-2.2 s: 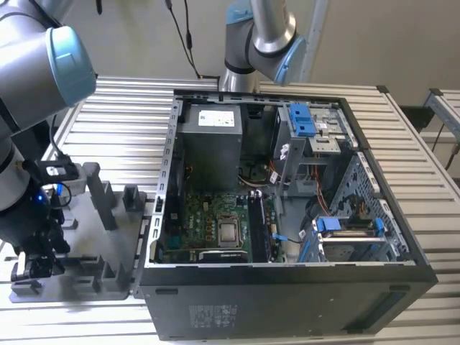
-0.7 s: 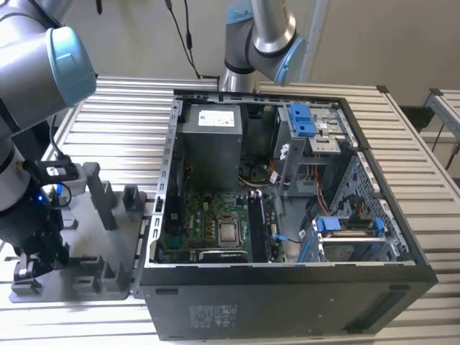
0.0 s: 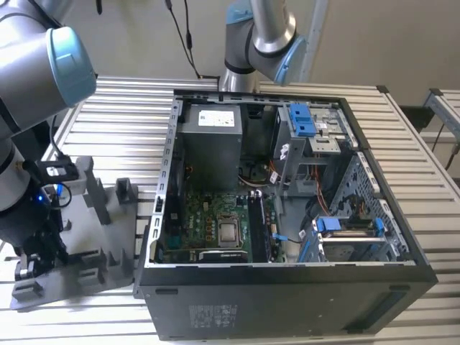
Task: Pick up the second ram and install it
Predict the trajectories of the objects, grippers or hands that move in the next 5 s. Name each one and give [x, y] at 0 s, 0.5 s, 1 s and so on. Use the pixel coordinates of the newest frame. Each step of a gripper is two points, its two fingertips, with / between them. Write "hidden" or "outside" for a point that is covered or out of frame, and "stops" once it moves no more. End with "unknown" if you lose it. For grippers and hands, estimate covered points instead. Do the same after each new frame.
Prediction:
black RAM stick: [60, 262] [60, 262] [60, 262] [60, 262] [58, 257] [55, 252] [52, 248] [52, 247] stops
black two-finger gripper: [58, 265]/[60, 259] [58, 265]/[60, 259] [58, 264]/[60, 259] [58, 264]/[60, 259] [56, 260]/[58, 255] [54, 255]/[55, 250] [51, 251]/[52, 246] [50, 250]/[52, 245] stops

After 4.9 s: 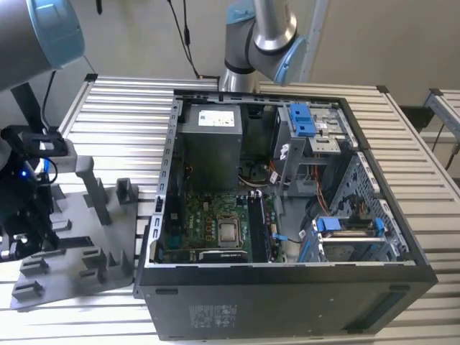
black RAM stick: [50, 245] [49, 243] [48, 242] [47, 240] [46, 238] [45, 235] [43, 233] [41, 230] [40, 227] [36, 222] [33, 217]
black two-finger gripper: [49, 247]/[50, 242] [48, 246]/[50, 241] [47, 244]/[49, 239] [46, 243]/[48, 238] [45, 241]/[47, 236] [44, 238]/[45, 233] [42, 236]/[43, 231] [40, 233]/[42, 228] [38, 230]/[40, 225] [35, 225]/[36, 220] [31, 220]/[33, 215]

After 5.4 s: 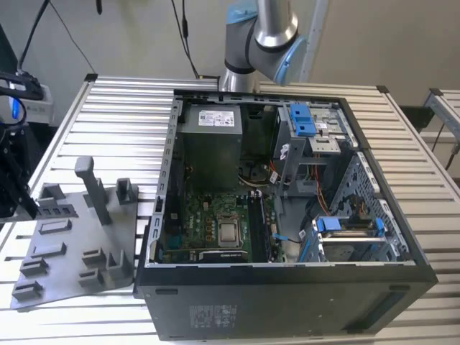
black RAM stick: [30, 213] [28, 209] [26, 206] [23, 202] [20, 199] [17, 195] [14, 190] [12, 186] [9, 182] [7, 178] [6, 175]
black two-finger gripper: [29, 216]/[30, 211] [27, 212]/[28, 207] [24, 209]/[26, 204] [21, 205]/[23, 200] [19, 202]/[20, 197] [16, 197]/[17, 192] [13, 193]/[14, 188] [10, 189]/[11, 184] [7, 185]/[9, 180] [5, 181]/[6, 176] [3, 178]/[4, 173]

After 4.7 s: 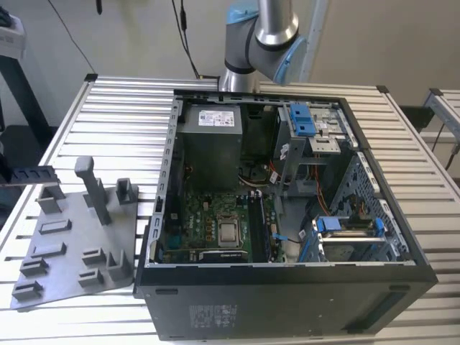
black RAM stick: [6, 176] [6, 175] [7, 174] [11, 174] [20, 174] [31, 174] [40, 173] [43, 173] [50, 173] [59, 173] [72, 173]
black two-finger gripper: [4, 179]/[5, 174] [3, 177]/[4, 172] [4, 176]/[5, 171] [8, 176]/[9, 171] [17, 176]/[19, 171] [28, 176]/[29, 171] [37, 175]/[38, 170] [40, 175]/[42, 170] [47, 175]/[49, 170] [57, 175]/[58, 170] [70, 175]/[71, 170]

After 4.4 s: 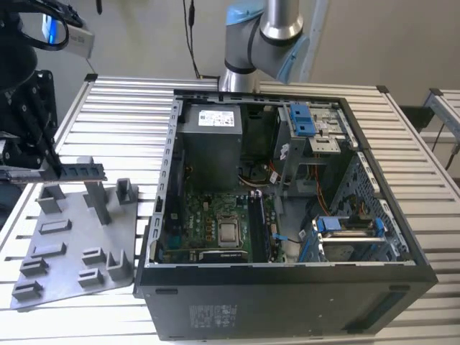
black RAM stick: [57, 173] [70, 173] [83, 173] [96, 173] [109, 173] [122, 173] [134, 173] [146, 173] [157, 173] [169, 173] [181, 173]
black two-finger gripper: [54, 175]/[55, 170] [67, 175]/[68, 170] [80, 175]/[82, 170] [93, 175]/[95, 170] [106, 175]/[108, 170] [119, 175]/[120, 170] [131, 175]/[133, 170] [143, 174]/[144, 169] [154, 174]/[155, 169] [166, 174]/[167, 169] [179, 174]/[179, 169]

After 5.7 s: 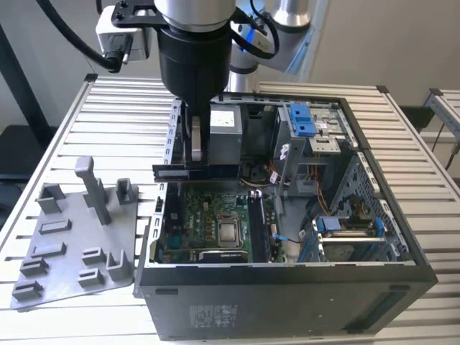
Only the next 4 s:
black RAM stick: [197, 173] [209, 172] [221, 172] [234, 172] [247, 172] [259, 173] [271, 173] [280, 173] [286, 173]
black two-finger gripper: [198, 173]/[198, 168] [211, 173]/[211, 168] [225, 173]/[224, 168] [238, 173]/[237, 168] [250, 173]/[249, 168] [263, 174]/[262, 169] [274, 174]/[273, 169] [284, 174]/[282, 169] [290, 174]/[288, 169]

